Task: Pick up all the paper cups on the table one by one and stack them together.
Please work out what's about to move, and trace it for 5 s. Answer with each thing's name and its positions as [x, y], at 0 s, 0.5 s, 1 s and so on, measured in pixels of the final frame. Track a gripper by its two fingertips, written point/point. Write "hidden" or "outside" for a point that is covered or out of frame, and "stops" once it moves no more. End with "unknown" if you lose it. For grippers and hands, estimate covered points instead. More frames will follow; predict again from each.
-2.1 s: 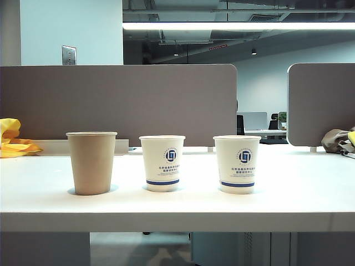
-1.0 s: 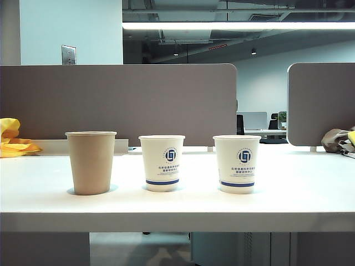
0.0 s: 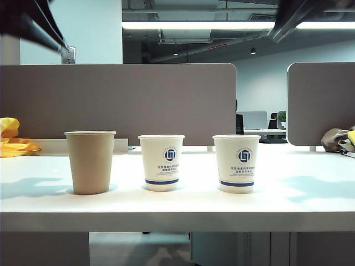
brown paper cup: [92, 162] [92, 162] [92, 162] [92, 162] [92, 162] [96, 156] [103, 142] [119, 75] [147, 84] [156, 104] [161, 147]
white paper cup with blue logo: [237, 163] [237, 163] [237, 163] [237, 163] [237, 163] [242, 162] [243, 159] [232, 128] [215, 76] [192, 50] [186, 50]
robot's left gripper: [65, 51]/[69, 47] [56, 93]/[70, 85] [46, 130]/[64, 122] [52, 132]/[70, 122] [69, 148]/[83, 140] [73, 149]/[81, 145] [84, 142]/[85, 142] [106, 64]/[107, 63] [130, 81]/[131, 80] [141, 101]/[143, 100] [137, 107]/[145, 101]
robot's right gripper: [276, 28]/[283, 32] [241, 97]/[256, 103] [242, 114]/[258, 120] [248, 127]/[265, 131] [253, 138]/[270, 142] [253, 150]/[262, 153] [253, 151]/[255, 151] [244, 125]/[245, 126] [227, 67]/[229, 67] [204, 43]/[205, 44] [202, 41]/[203, 42]

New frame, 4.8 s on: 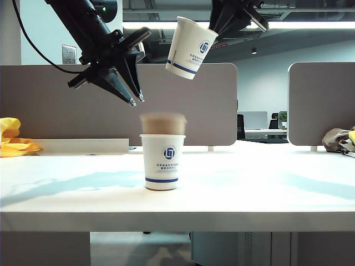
brown paper cup: [162, 144] [160, 155] stops
white paper cup with blue logo: [190, 48] [179, 54] [173, 91] [167, 124] [160, 147] stops
robot's left gripper: [137, 106]/[145, 101] [136, 105]/[144, 100] [120, 84]/[128, 79] [117, 80]/[125, 75] [103, 51]/[104, 50] outside outside outside outside outside outside
robot's right gripper: [203, 42]/[205, 43] [194, 47]/[195, 48] [181, 86]/[183, 87] [174, 109]/[188, 115] [184, 90]/[186, 91] outside outside outside outside outside outside

